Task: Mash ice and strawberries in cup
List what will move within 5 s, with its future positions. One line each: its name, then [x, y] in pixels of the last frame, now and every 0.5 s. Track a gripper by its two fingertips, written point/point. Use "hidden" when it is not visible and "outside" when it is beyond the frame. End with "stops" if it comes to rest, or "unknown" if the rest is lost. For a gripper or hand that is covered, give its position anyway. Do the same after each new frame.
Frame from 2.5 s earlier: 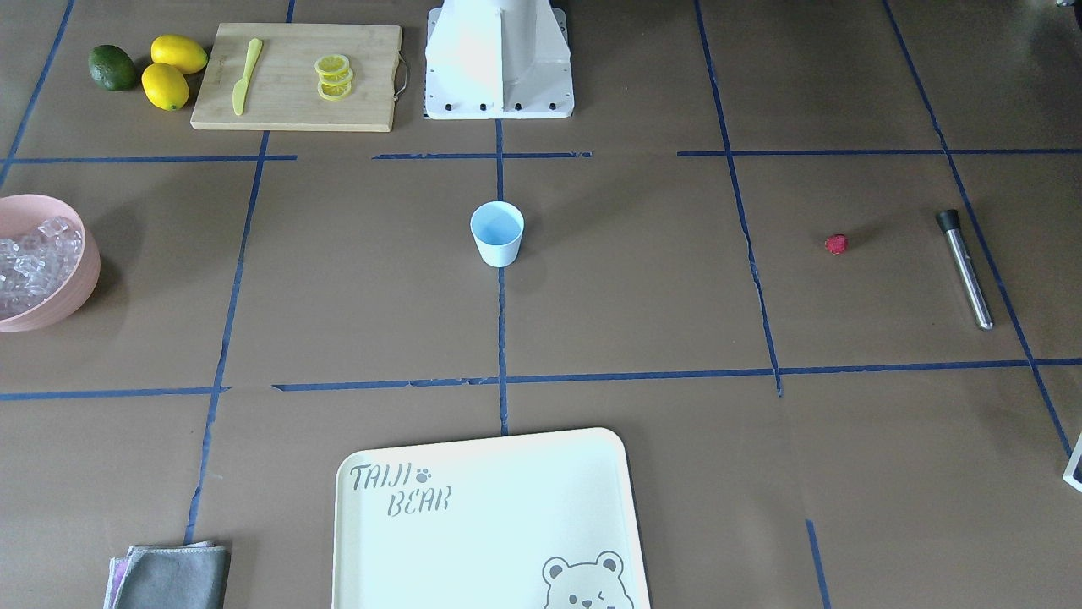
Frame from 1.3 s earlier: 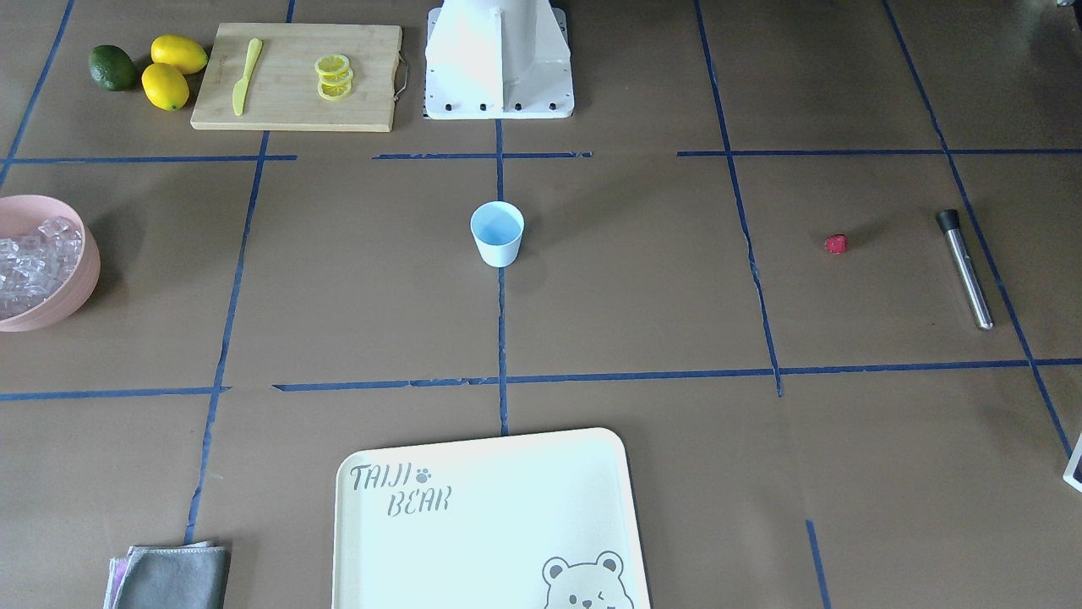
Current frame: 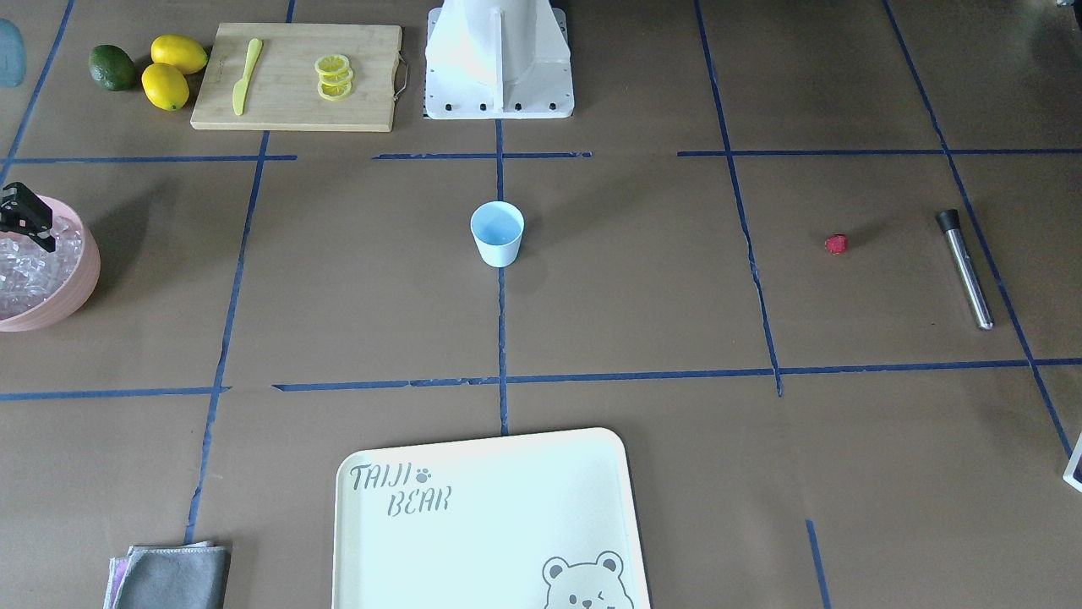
clear ice cube: [30, 262] [30, 262] [30, 262] [30, 262] [30, 262] [45, 259] [73, 254] [104, 248] [250, 229] [387, 211] [431, 211]
robot's right gripper: [52, 248]/outside [54, 253]/[0, 266] [62, 255]/[15, 267] [60, 258]/[15, 269] [52, 261]/[24, 268] [47, 262]/[29, 266] [46, 254]/[26, 259] [123, 251]/[103, 255] [279, 233]/[260, 237] [407, 218]/[389, 219] [488, 223]/[472, 223]

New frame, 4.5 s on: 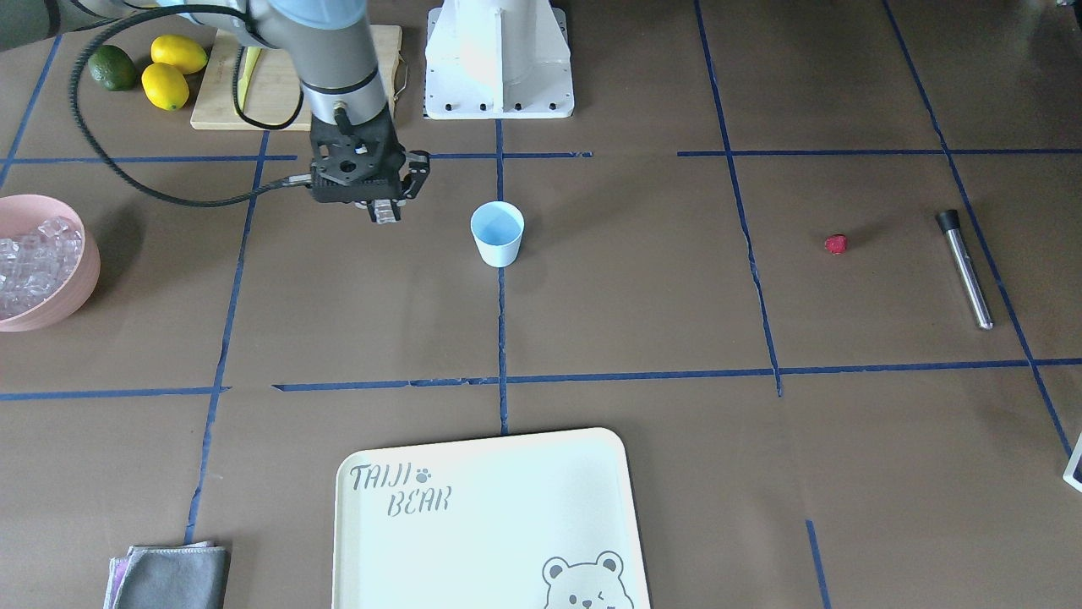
clear ice cube: [384, 211] [428, 211] [471, 210] [494, 210] hidden hidden hidden hidden hidden hidden hidden
robot's right gripper: [396, 218]/[378, 219] [485, 223]/[468, 223] [503, 220]/[487, 220] [506, 216]/[489, 217] [522, 211]/[473, 212] [477, 216]/[420, 218] [315, 220]/[253, 230] [141, 224]/[71, 238] [53, 226]/outside [30, 243]/outside [25, 244]/outside

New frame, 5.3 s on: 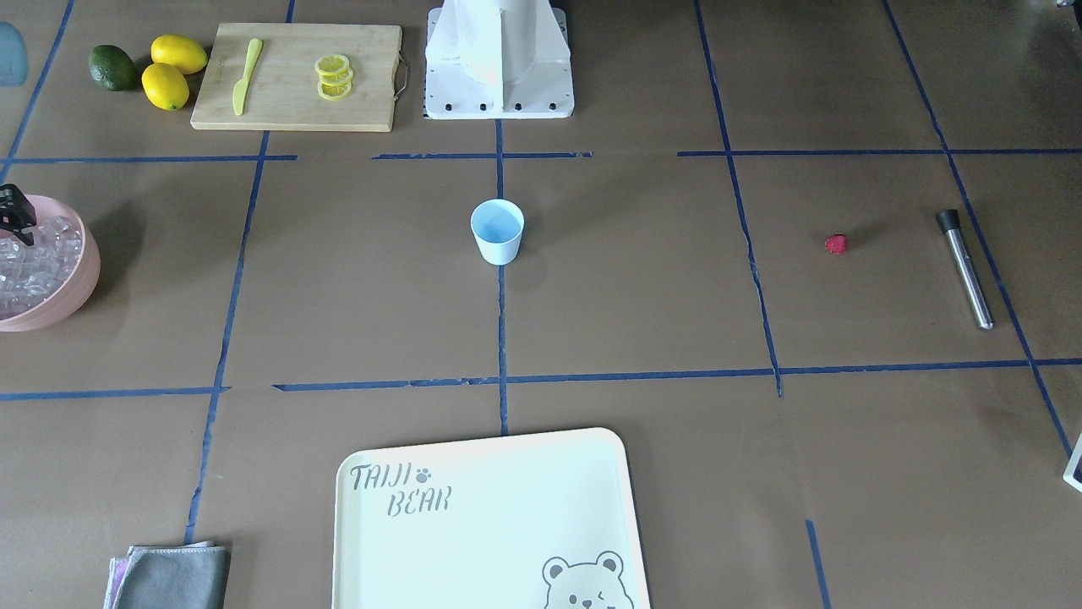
clear ice cube: [8, 245] [8, 245] [8, 245] [72, 242] [155, 238] [238, 235] [331, 226] [430, 217] [486, 213] [495, 217] [503, 221]
robot's right gripper: [31, 243]/outside [38, 242]/outside [25, 244]/outside [19, 235]/outside [52, 230]/[32, 234] [207, 241]/[187, 244] [378, 211]/[359, 212] [476, 208]/[459, 209] [497, 216]/[480, 217] [505, 212]/[489, 212] [513, 211]/[495, 212]

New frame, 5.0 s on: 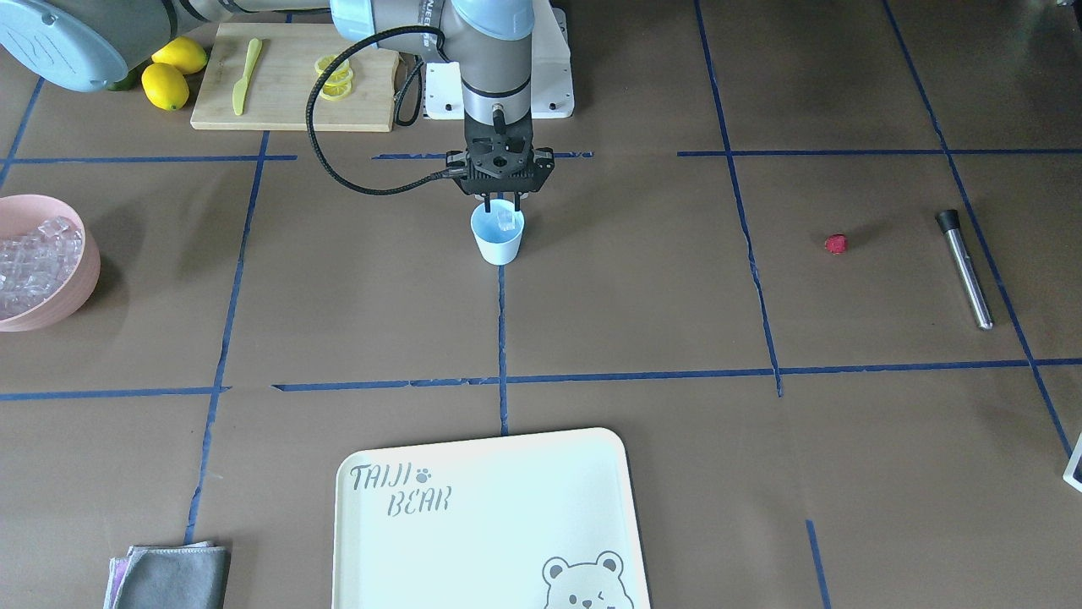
robot's right gripper: [514, 211]/[494, 212] [532, 207]/[472, 209] [468, 237]/[404, 240] [301, 261]/[229, 273] [76, 242]/outside [13, 247]/outside [34, 269]/outside [34, 270]/outside [30, 268]/outside [18, 274]/outside [11, 275]/outside

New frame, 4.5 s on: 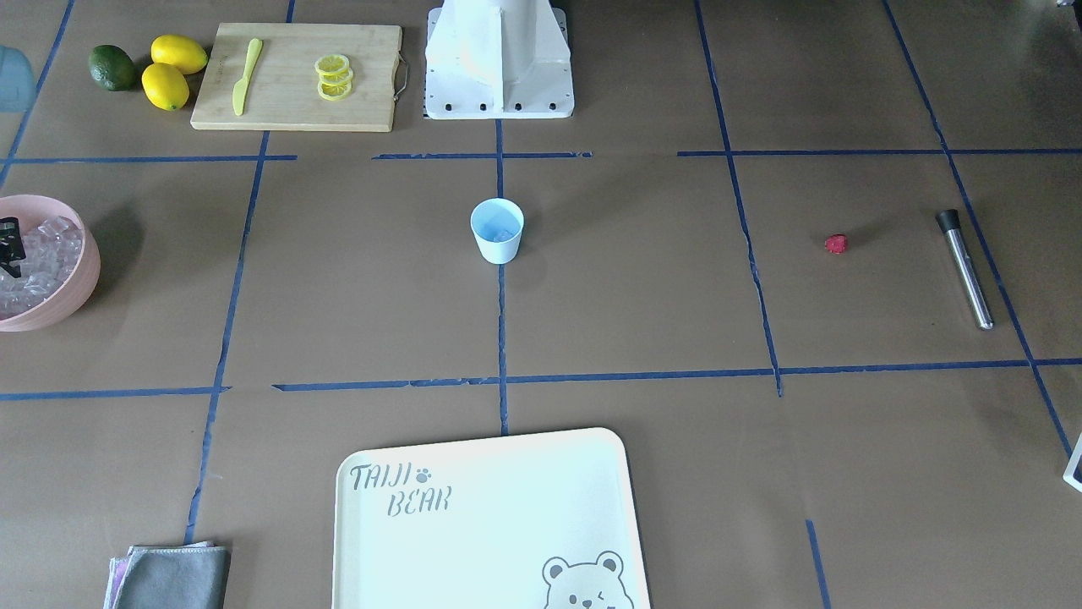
clear ice cube: [7, 274] [5, 265] [34, 253] [128, 237] [228, 224] [338, 218] [448, 212] [494, 217] [495, 229] stops
robot's right gripper: [20, 273]/outside [11, 275]/outside [23, 241]/[0, 245] [102, 220]/[78, 222] [268, 221]/[246, 222] [400, 211]/[381, 211] [491, 207]/[474, 206] [511, 215]/[494, 215] [520, 215]/[475, 214] [514, 213]/[450, 213] [383, 266]/[310, 273]

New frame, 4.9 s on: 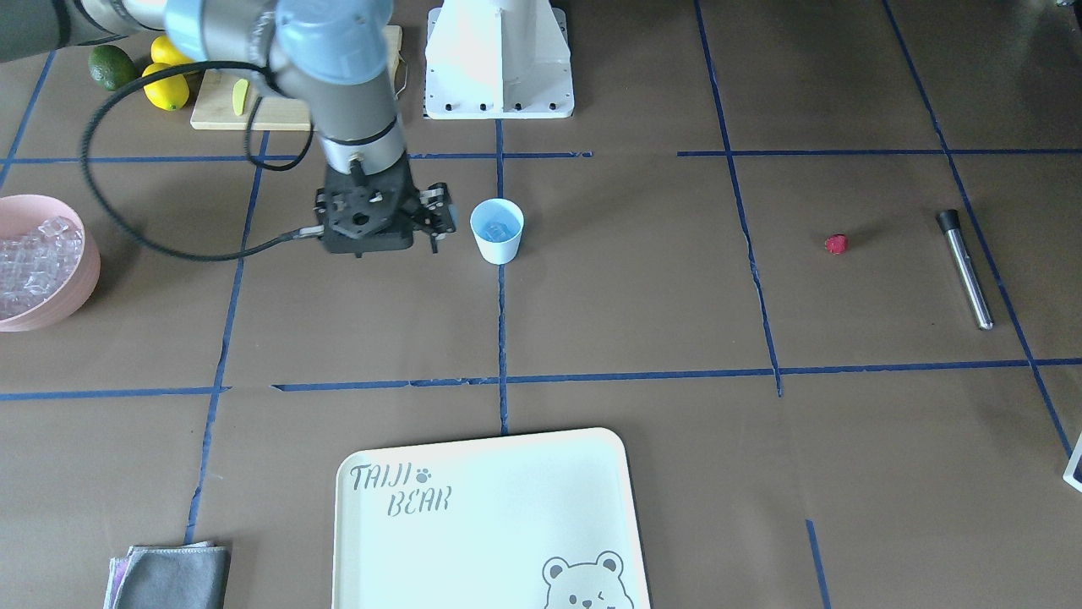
red strawberry: [835, 244] [835, 244] [835, 244] [835, 244] [835, 244] [835, 244] [835, 244] [835, 244] [836, 244] [836, 245] [809, 244]
robot's left gripper: outside outside outside outside [1043, 266]/[981, 248] [949, 262]/[893, 253] [886, 251]/[833, 245] [870, 246]/[816, 240] [864, 247]/[815, 242] [843, 249]/[825, 247] [816, 249]/[797, 246]
robot's right gripper: [429, 251]/[359, 256] [203, 293]/[120, 310] outside outside outside stops

